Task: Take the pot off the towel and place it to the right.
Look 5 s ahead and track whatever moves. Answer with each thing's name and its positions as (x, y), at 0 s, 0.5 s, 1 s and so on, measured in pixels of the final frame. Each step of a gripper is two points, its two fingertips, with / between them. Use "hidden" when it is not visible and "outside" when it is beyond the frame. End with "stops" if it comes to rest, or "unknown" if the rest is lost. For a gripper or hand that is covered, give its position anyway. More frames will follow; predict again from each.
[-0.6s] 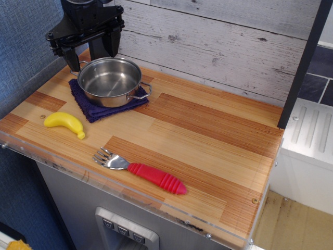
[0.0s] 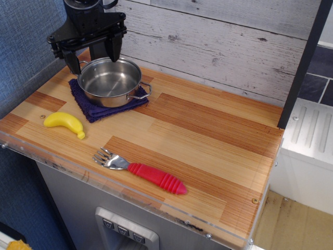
steel pot: (110, 82) (110, 82) (110, 82) (110, 82) (110, 82) (109, 82) (107, 80) (105, 78) (115, 69) (146, 63) (190, 96)
black robot gripper: (77, 74)/(114, 61) (78, 65)/(109, 68) (79, 56)/(103, 74) (87, 60)/(103, 86) (99, 72)/(106, 100) (109, 83)/(109, 111) (108, 89)/(109, 107) (108, 95)/(108, 103) (117, 88)/(117, 95) (145, 85)/(145, 92) (186, 119)/(185, 126)

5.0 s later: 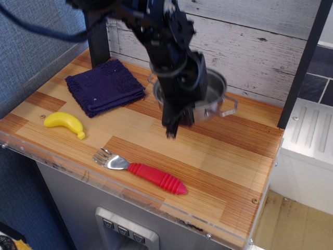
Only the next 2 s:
steel pot: (190, 96) (203, 111) (215, 126) stops
black robot gripper: (186, 119)/(185, 126) (198, 136)/(196, 143) (210, 153)/(208, 160) (214, 147)/(207, 167) (220, 125)/(208, 158)

